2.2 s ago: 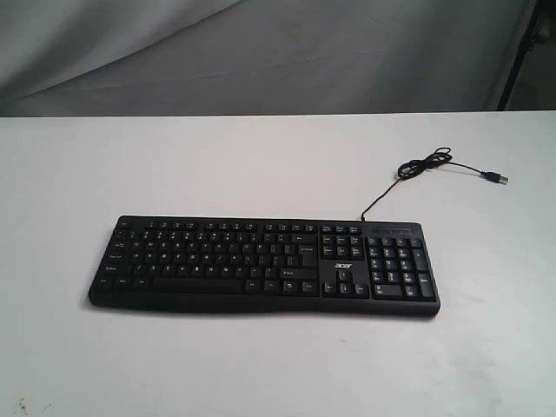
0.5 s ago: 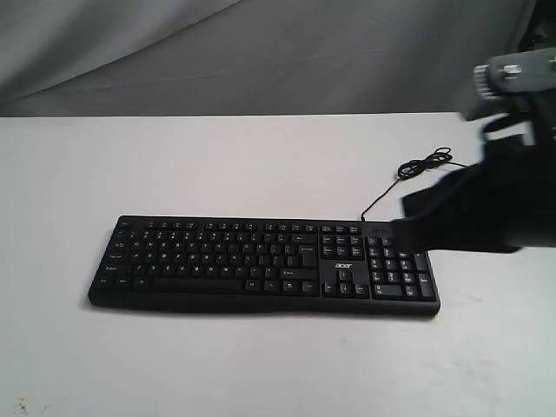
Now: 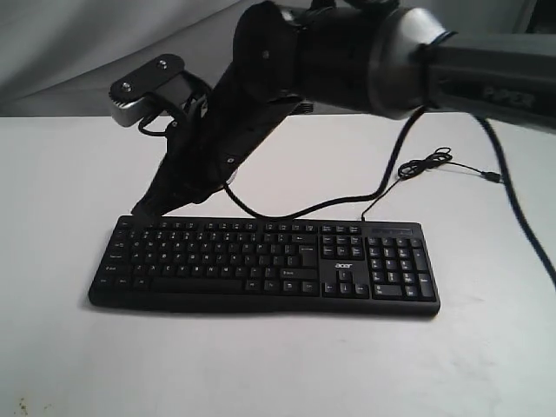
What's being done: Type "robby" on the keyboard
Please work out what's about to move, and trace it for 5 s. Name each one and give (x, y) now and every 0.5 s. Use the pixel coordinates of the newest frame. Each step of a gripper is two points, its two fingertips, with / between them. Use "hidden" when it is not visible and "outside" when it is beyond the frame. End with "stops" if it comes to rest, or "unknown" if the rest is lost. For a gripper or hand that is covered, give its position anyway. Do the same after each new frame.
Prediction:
robot's right gripper: (168, 198)/(168, 198) (173, 231)/(173, 231) (172, 235)/(172, 235) (175, 243)/(175, 243) (174, 238)/(174, 238) (234, 241)/(234, 241) (245, 234)/(245, 234) (246, 241)/(246, 241) (245, 239)/(245, 239) (216, 230)/(216, 230) (191, 266)/(191, 266)

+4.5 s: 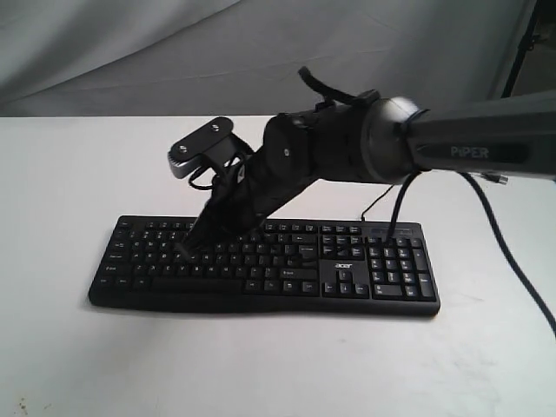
robot's right gripper: (216, 230)/(216, 230) (191, 266)/(191, 266) (192, 271)/(192, 271) (191, 267)/(191, 267) (201, 229)/(201, 229) (203, 239)/(203, 239) (202, 244)/(202, 244) (201, 220)/(201, 220) (339, 254)/(339, 254) (426, 291)/(426, 291) outside

